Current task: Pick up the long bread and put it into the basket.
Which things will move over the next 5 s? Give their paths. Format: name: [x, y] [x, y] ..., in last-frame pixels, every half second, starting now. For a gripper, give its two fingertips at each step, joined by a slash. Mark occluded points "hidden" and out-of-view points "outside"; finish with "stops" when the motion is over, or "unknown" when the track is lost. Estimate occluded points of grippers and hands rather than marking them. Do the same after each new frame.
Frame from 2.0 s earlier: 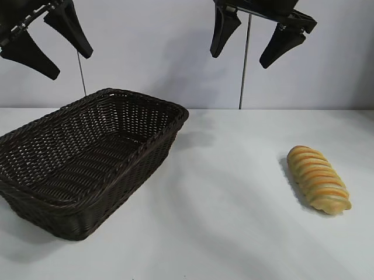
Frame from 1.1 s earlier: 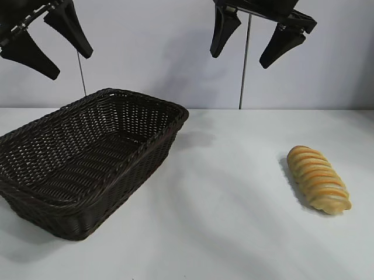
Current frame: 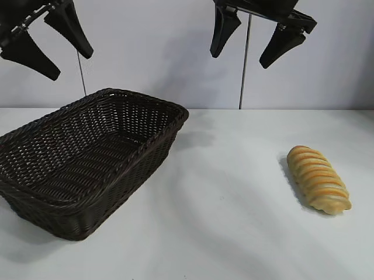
dark wicker basket: [87, 161] [87, 161] [87, 161] [87, 161] [87, 161] [87, 161] [87, 161] [95, 162] [111, 145] [119, 140] [127, 135]
left gripper: [57, 78]/[90, 57] [20, 127]/[60, 106] [5, 133]/[20, 111] [0, 151]/[2, 130] [0, 183]/[13, 157] [2, 206]/[30, 177] [12, 219]/[46, 187] [21, 207]/[30, 193] [22, 172]/[32, 159] [30, 159]/[41, 148] [39, 147]/[50, 138]

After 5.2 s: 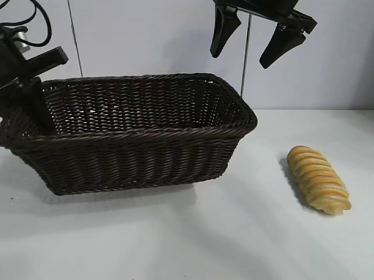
dark wicker basket: [130, 132] [138, 153] [141, 159] stops
left gripper: [42, 142]/[54, 134] [58, 156]/[68, 150] [63, 161]/[75, 155] [49, 162]/[88, 152] [39, 145]/[83, 130] [30, 112]/[74, 95] [51, 91]/[92, 66] [73, 83]/[112, 57] [74, 93]/[114, 67] stops
right gripper: [214, 57]/[264, 68] [214, 57]/[264, 68] [214, 57]/[264, 68] [214, 57]/[264, 68] [214, 57]/[264, 68] [214, 57]/[264, 68] [214, 57]/[263, 68] [214, 57]/[263, 68] [214, 57]/[263, 68] [233, 62]/[283, 67] [256, 68]/[306, 66]

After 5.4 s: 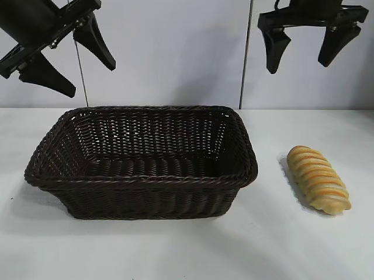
long striped bread: [318, 180] [318, 180] [318, 180] [319, 180] [322, 177] [324, 151] [322, 95] [293, 92] [227, 103] [191, 124] [183, 145]
right gripper: [272, 73]/[323, 65] [293, 128]/[348, 123] [296, 167]/[351, 163] [295, 181]/[343, 177] [307, 184]/[337, 176] [314, 156]/[336, 148] [311, 101]/[334, 92] [283, 99]/[307, 89] [217, 110]/[240, 98] [182, 131]/[202, 119] [170, 148]/[197, 138]

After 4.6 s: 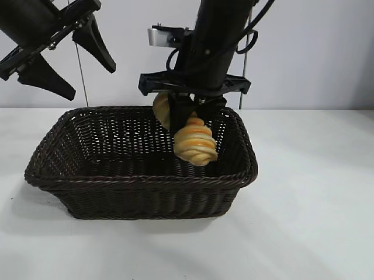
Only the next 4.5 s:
long striped bread: [185, 129] [183, 146] [183, 149] stops
right gripper: [178, 136]/[196, 124] [166, 148]/[198, 139] [157, 144]/[203, 137] [153, 118]/[203, 113] [161, 75]/[209, 74] [211, 67]/[256, 68] [241, 60]/[285, 64] [247, 63]/[292, 69] [251, 73]/[298, 79] [256, 82]/[304, 89]

